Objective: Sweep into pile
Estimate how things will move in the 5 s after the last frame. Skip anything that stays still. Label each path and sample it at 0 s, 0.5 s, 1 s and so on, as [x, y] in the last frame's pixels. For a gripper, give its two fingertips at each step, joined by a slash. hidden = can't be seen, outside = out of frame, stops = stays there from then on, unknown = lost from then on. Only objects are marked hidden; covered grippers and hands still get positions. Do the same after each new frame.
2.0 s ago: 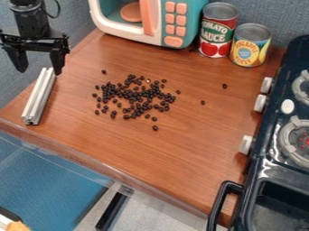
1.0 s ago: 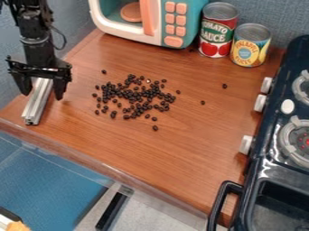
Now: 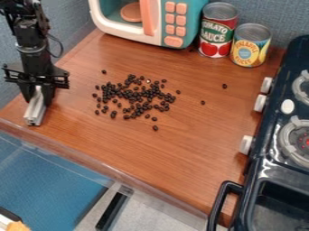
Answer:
silver aluminium bar: [41, 96] [75, 100] [98, 101] [117, 105] [140, 109] [160, 115] [164, 107] [124, 67] [77, 40] [70, 48] [74, 60]
black beans: [135, 97] [135, 97] [137, 97] [144, 99] [157, 103] [171, 108] [177, 108] stops
black gripper: [29, 103]/[47, 106] [64, 108]/[82, 110] [88, 109]/[106, 110] [108, 112]/[126, 114] [130, 117]/[148, 119] [151, 123]/[170, 125] [154, 116]/[173, 118] [113, 77]/[132, 80] [67, 49]/[83, 53] [59, 57]/[72, 61] [61, 66]/[74, 72]

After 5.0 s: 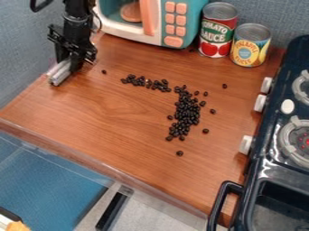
silver aluminium bar: [74, 60] [87, 68] [104, 73] [127, 84] [141, 92] [158, 100] [163, 88] [141, 58] [131, 61] [142, 72] [155, 82]
black beans: [177, 107] [177, 107] [177, 107] [179, 107] [182, 109] [187, 111] stops
black gripper: [61, 66]/[74, 72] [74, 74]/[88, 81] [91, 80]/[104, 86] [115, 88]/[128, 95] [129, 97]/[142, 104] [144, 104]/[158, 112] [149, 93]/[163, 100] [129, 65]/[144, 71] [119, 68]/[132, 74] [130, 78]/[143, 85] [143, 89]/[156, 95]

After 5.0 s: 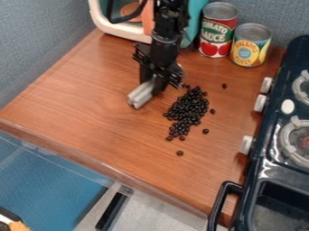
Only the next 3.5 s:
silver aluminium bar: [155, 82] [158, 91] [162, 99] [164, 105] [160, 102] [142, 91] [116, 81] [86, 75]
black gripper: [143, 89]/[156, 95] [146, 98]/[160, 104] [149, 106]/[165, 112] [152, 113]/[168, 118] [149, 111]/[167, 115] [131, 100]/[149, 104] [106, 92]/[125, 93] [78, 88]/[97, 87]

